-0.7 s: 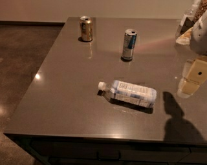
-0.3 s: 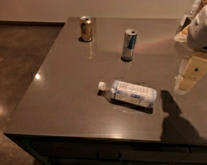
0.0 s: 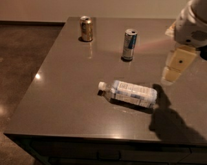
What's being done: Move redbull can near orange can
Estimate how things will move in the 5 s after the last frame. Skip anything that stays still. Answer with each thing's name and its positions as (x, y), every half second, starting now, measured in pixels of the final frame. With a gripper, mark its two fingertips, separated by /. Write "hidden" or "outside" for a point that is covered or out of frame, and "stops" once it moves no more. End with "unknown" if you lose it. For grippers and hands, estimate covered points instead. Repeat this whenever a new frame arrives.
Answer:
blue and silver Red Bull can: (129, 45) (129, 45) (129, 45) (129, 45) (129, 45) (129, 45) (129, 45) (127, 42) (122, 37) (111, 30) (103, 25)
robot gripper: (166, 82)/(165, 71) (149, 70)/(150, 59) (139, 60)/(142, 49) (133, 52)/(138, 42) (127, 48)/(134, 38) (124, 47)/(132, 37) (124, 45)/(130, 37) (123, 41)/(127, 36) (117, 34)/(121, 30) (106, 26)/(110, 22) (97, 21)/(101, 17)

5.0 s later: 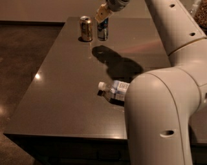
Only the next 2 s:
blue and silver Red Bull can: (103, 25) (98, 26) (93, 27) (93, 30) (92, 32)
robot gripper: (97, 21)/(101, 17) (92, 22)/(97, 18) (87, 24)/(92, 20) (87, 26)/(91, 22) (87, 29)/(91, 25)

